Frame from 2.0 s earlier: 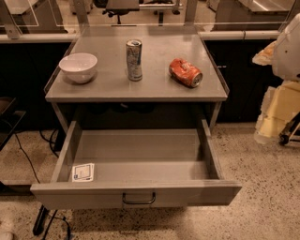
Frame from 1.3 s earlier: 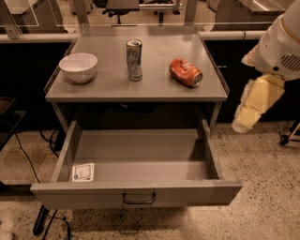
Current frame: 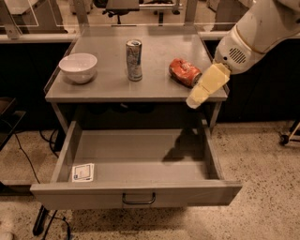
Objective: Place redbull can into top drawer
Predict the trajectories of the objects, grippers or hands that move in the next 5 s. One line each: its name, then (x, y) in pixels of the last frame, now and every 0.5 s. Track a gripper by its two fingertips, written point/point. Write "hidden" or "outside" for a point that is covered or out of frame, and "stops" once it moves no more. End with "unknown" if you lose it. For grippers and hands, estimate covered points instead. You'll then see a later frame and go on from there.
robot gripper: (191, 104)/(214, 64) (175, 83)/(202, 43) (168, 76)/(197, 36) (157, 73)/(189, 37) (131, 66)/(164, 37) (127, 62)/(161, 37) (123, 55)/(156, 37) (124, 52)/(156, 37) (121, 52)/(155, 37) (119, 47)/(153, 36) (116, 48)/(151, 37)

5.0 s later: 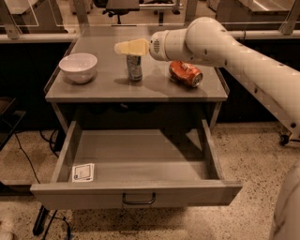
silver and blue Red Bull can: (135, 60) (135, 60) (135, 60) (135, 60) (135, 60) (130, 62) (130, 62) (131, 60) (131, 54) (136, 54) (143, 61)
robot gripper: (116, 48)/(151, 37) (115, 49)/(150, 38) (111, 50)/(147, 38) (107, 52)/(144, 41) (107, 54)/(143, 42) (115, 53)/(139, 46) (119, 53)/(136, 47) (119, 51)/(137, 45) (119, 44)/(137, 39) (122, 44)/(142, 39) (128, 52)/(150, 46)

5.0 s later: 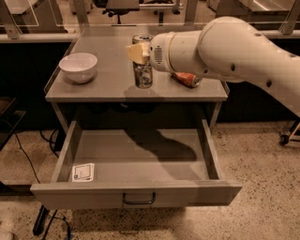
silver and blue Red Bull can: (143, 61) (145, 66) (150, 81) (151, 90) (152, 98) (165, 103) (178, 107) (178, 113) (178, 122) (176, 130) (170, 133)
robot gripper: (128, 52)/(150, 46) (130, 57)/(152, 51) (136, 73)/(157, 67) (137, 81)/(158, 75) (138, 90)/(159, 84) (152, 94)/(172, 89) (165, 98)/(186, 94) (166, 104)/(187, 100) (168, 113)/(187, 112) (167, 120)/(185, 121) (161, 123)/(179, 125)

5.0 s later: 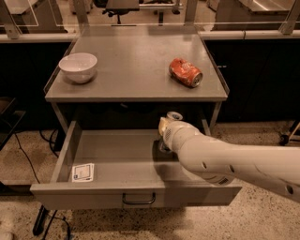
silver and blue Red Bull can: (170, 133) (169, 134) (165, 136) (162, 138) (162, 137) (164, 134) (165, 131) (166, 131) (165, 131) (164, 132) (162, 133)
robot gripper: (161, 123)/(179, 125) (161, 124)/(179, 126) (157, 127)/(175, 129) (155, 127)/(172, 130) (154, 127)/(172, 129) (156, 123)/(174, 126) (158, 120)/(176, 123) (159, 120)/(176, 123) (158, 120)/(175, 124) (157, 121)/(174, 125) (155, 122)/(172, 126)

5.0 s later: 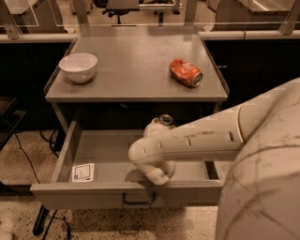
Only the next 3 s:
silver and blue Red Bull can: (162, 133) (162, 135) (162, 137) (162, 140) (162, 144) stops
robot gripper: (155, 122)/(172, 126) (155, 125)/(172, 128) (154, 127)/(172, 131) (154, 130)/(172, 133) (154, 134)/(172, 137) (152, 133)/(172, 137) (151, 133)/(171, 137)

